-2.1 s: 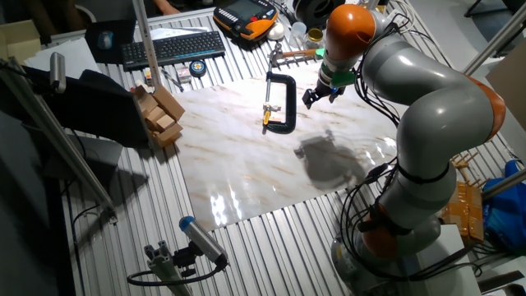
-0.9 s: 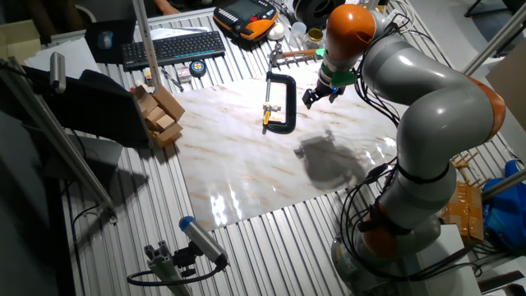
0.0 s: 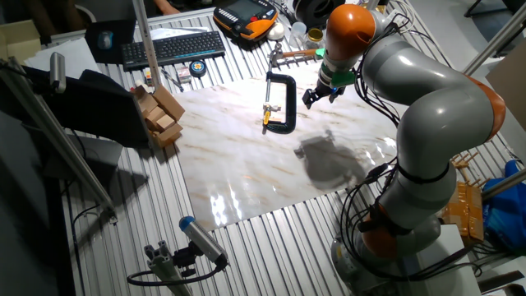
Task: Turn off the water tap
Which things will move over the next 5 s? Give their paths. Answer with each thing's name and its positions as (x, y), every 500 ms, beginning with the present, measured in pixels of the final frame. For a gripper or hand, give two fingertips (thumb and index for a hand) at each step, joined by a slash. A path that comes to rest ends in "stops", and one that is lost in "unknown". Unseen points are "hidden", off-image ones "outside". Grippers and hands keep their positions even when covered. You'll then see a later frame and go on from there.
gripper: (308, 106)/(329, 101) (310, 106)/(326, 102) (313, 106)/(321, 104) (316, 106)/(316, 106) (311, 109)/(311, 109) (307, 111)/(307, 111) (301, 114)/(301, 114) (297, 117)/(297, 117) (294, 118)/(294, 118) stops

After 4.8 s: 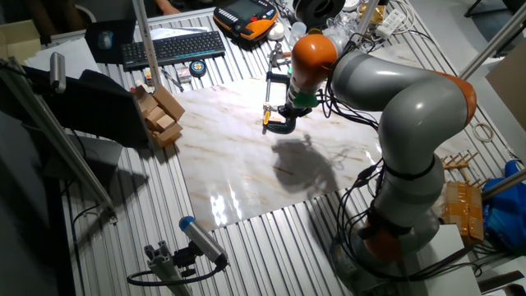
gripper: (290, 119)/(290, 119) (289, 120)/(289, 120) (289, 118)/(289, 118) (289, 118)/(289, 118) (289, 119)/(289, 119) (289, 118)/(289, 118) (288, 120)/(288, 120) (286, 122)/(286, 122) (284, 122)/(284, 122) (278, 125)/(278, 125) (274, 126)/(274, 126)

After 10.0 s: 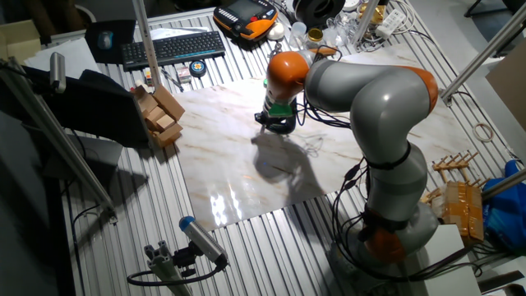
gripper: (267, 125)/(267, 125) (265, 125)/(265, 125) (263, 124)/(263, 124) (262, 123)/(262, 123) (261, 123)/(261, 123) (261, 122)/(261, 122) (261, 122)/(261, 122) (260, 121)/(260, 121) (258, 120)/(258, 120) stops

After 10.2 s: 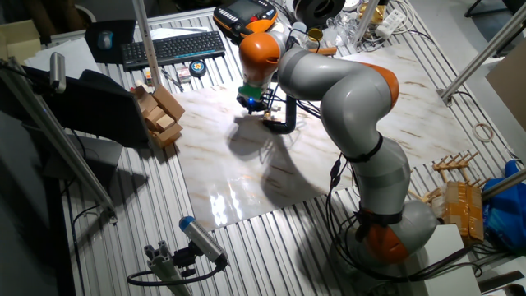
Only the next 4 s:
human hand: outside outside outside outside outside outside outside (182, 29)/(192, 32) (189, 39)/(196, 42)
gripper: (251, 111)/(251, 111) (251, 111)/(251, 111) (251, 111)/(251, 111) (251, 110)/(251, 110) (252, 112)/(252, 112) (256, 113)/(256, 113) (263, 111)/(263, 111) (267, 111)/(267, 111) (271, 109)/(271, 109)

